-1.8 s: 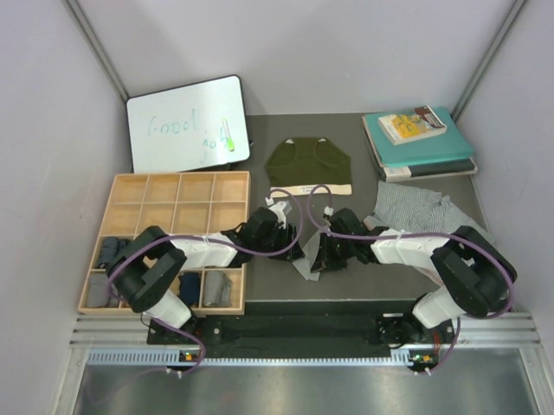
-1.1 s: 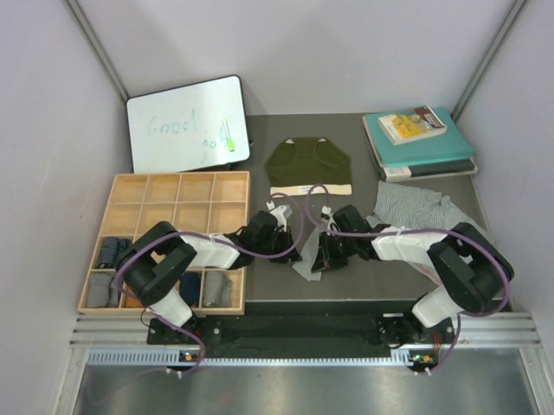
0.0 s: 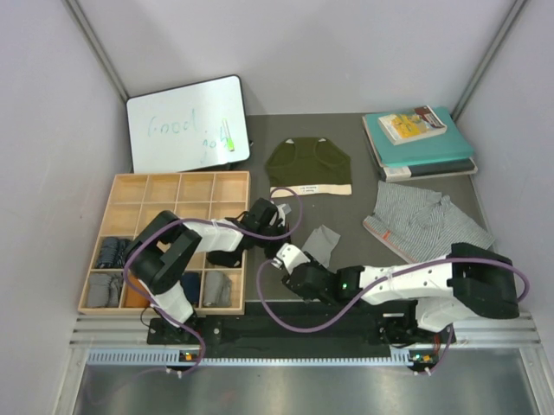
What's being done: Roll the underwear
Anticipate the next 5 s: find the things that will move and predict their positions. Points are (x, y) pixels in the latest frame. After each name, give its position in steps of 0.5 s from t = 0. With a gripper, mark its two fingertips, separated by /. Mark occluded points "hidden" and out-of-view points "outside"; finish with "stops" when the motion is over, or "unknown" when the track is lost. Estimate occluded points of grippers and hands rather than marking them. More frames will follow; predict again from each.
robot's left gripper: (298, 262)/(298, 262) (297, 262)/(297, 262) (297, 262)/(297, 262) (294, 260)/(296, 259) (281, 253)/(289, 252) (293, 246)/(302, 247) (299, 249)/(307, 250) (298, 249)/(307, 250) (291, 246)/(300, 248) (293, 255)/(301, 256) (297, 263)/(305, 266)
robot's right gripper: (298, 283)/(308, 271) (300, 284)/(307, 274) (297, 277)/(300, 274) (297, 275)/(297, 275) (301, 277)/(301, 277) (304, 267)/(304, 267) (309, 261)/(309, 261) (310, 262)/(310, 262) (302, 267)/(302, 267) (301, 271)/(301, 271) (301, 272)/(301, 272)

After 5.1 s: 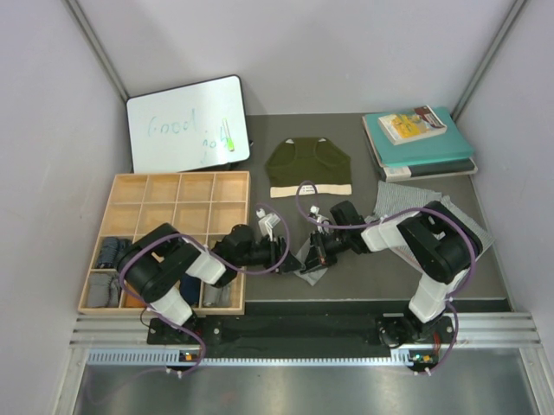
robot's left gripper: (297, 263)/(305, 266) (302, 258)/(310, 261) (300, 261)/(308, 266) (301, 261)/(307, 265) (303, 262)/(303, 262) (304, 260)/(304, 260) (304, 261)/(304, 261) (300, 258)/(306, 259) (288, 251)/(298, 252) (296, 250)/(303, 251) (302, 253)/(302, 253)
robot's right gripper: (301, 272)/(301, 272) (301, 273)/(301, 273) (302, 272)/(302, 272) (308, 261)/(308, 261) (306, 259)/(313, 260) (307, 267)/(322, 262) (315, 265)/(319, 264) (316, 265)/(316, 265) (314, 265)/(314, 265) (314, 265)/(314, 265) (317, 267)/(334, 263)

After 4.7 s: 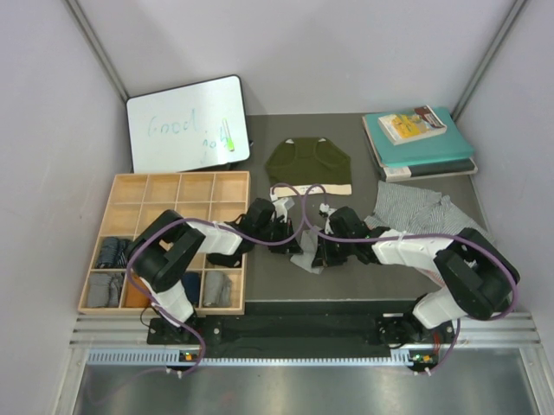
grey underwear: (312, 252) (310, 254) (309, 257) (308, 259) (307, 259) (305, 264) stops
robot's left gripper: (302, 252)/(302, 252) (300, 256)/(300, 256) (298, 262)/(298, 262) (297, 264)/(297, 264) (297, 265)/(297, 265) (286, 263)/(294, 263) (285, 251)/(293, 253) (296, 256)/(304, 260) (295, 263)/(302, 266) (297, 270)/(303, 273) (299, 268)/(299, 268)
robot's right gripper: (314, 265)/(315, 265) (316, 268)/(336, 258) (296, 283)/(309, 265) (301, 285)/(311, 271) (304, 277)/(306, 274) (304, 280)/(304, 280) (307, 285)/(307, 285) (307, 276)/(307, 276) (308, 278)/(308, 278) (308, 278)/(308, 278) (307, 270)/(316, 269)

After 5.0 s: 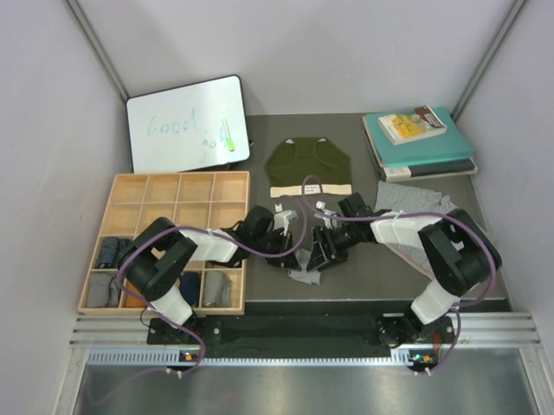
robot's left gripper: (299, 268)/(299, 268) (299, 267)/(299, 267) (299, 267)/(299, 267) (284, 248)/(298, 250) (282, 265)/(299, 266) (288, 267)/(299, 268) (291, 267)/(296, 268) (295, 266)/(295, 266) stops
robot's right gripper: (307, 269)/(318, 269) (308, 272)/(322, 273) (313, 273)/(313, 273) (313, 273)/(313, 273) (313, 273)/(313, 273) (313, 273)/(313, 273) (313, 273)/(313, 273) (323, 264)/(332, 265) (317, 251)/(327, 250) (312, 253)/(313, 252) (306, 254)/(306, 254)

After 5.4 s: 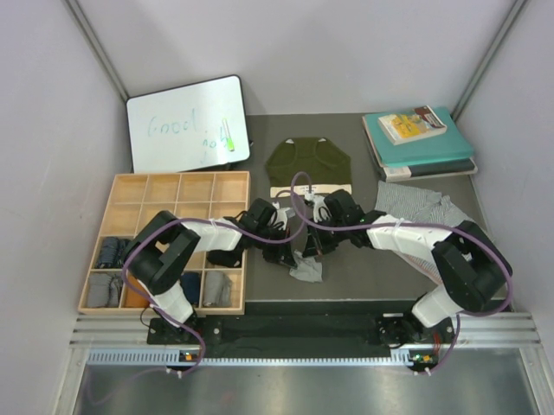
grey underwear: (306, 267) (306, 269) (306, 270) (306, 270) (306, 271) (304, 269) (302, 268) (301, 268) (300, 268) (298, 271) (297, 273)
robot's left gripper: (296, 267)/(296, 267) (295, 267)/(295, 267) (295, 267)/(295, 267) (294, 266)/(294, 266) (293, 267)/(293, 267) (291, 266)/(291, 266) (290, 266)/(290, 266) (289, 266)/(289, 266) (289, 267)/(289, 267) (287, 267)/(288, 267) (276, 264)/(283, 264)
robot's right gripper: (303, 255)/(303, 255) (301, 267)/(301, 267) (298, 273)/(303, 270) (297, 275)/(303, 271) (296, 275)/(303, 271) (304, 272)/(323, 261) (299, 286)/(308, 274) (297, 287)/(307, 271) (302, 274)/(305, 269) (296, 279)/(296, 279) (297, 281)/(297, 281)

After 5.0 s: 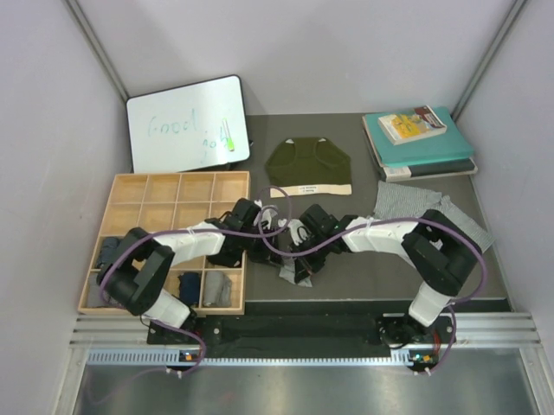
grey underwear: (297, 273) (297, 274) (298, 275) (299, 275) (299, 275) (299, 273) (299, 272) (298, 272) (297, 272) (302, 269) (281, 225)
robot's left gripper: (276, 264)/(283, 264) (287, 258)/(294, 262) (296, 269)/(302, 272) (293, 273)/(300, 277) (296, 277)/(296, 277) (297, 273)/(297, 273) (296, 273)/(296, 273) (293, 272)/(293, 272) (291, 270)/(291, 270) (272, 246)/(287, 241) (215, 221)/(238, 211)
robot's right gripper: (297, 281)/(297, 281) (299, 281)/(299, 281) (301, 281)/(301, 281) (301, 282)/(301, 282) (302, 281)/(302, 281) (308, 260)/(316, 261) (301, 253)/(309, 251) (291, 270)/(298, 265) (297, 274)/(298, 273) (307, 269)/(307, 269) (289, 225)/(289, 225)

